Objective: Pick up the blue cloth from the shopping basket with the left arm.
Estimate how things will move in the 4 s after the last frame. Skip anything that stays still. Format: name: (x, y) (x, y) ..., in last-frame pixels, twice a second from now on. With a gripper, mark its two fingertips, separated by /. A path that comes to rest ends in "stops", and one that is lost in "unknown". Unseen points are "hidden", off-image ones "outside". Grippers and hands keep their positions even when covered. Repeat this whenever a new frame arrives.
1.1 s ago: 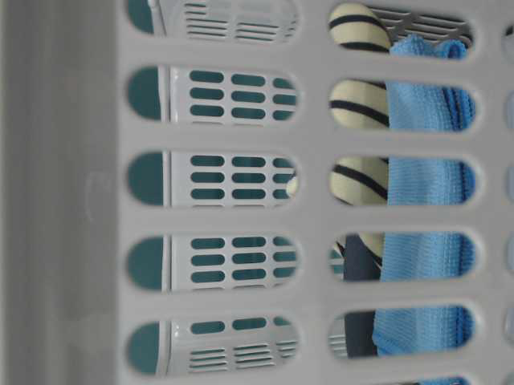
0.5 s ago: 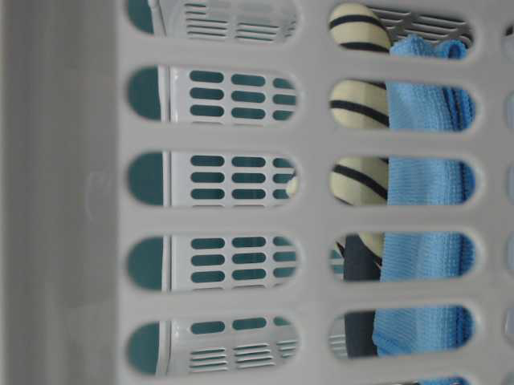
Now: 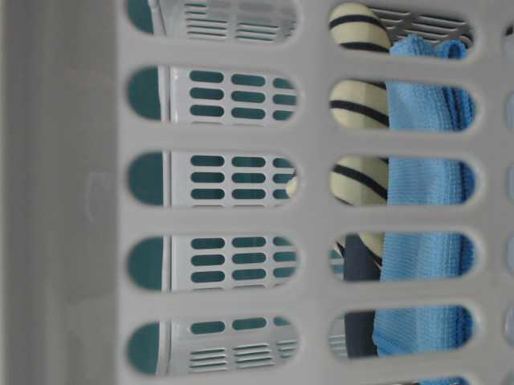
blue cloth: (426, 212) (426, 212) (426, 212) (430, 213) (423, 220) (406, 228) hidden hidden hidden
black two-finger gripper: outside (214, 227)/(204, 216) (332, 226)/(323, 211) (458, 223)/(453, 208) (477, 223)/(474, 207) (459, 223)/(454, 211) outside outside outside

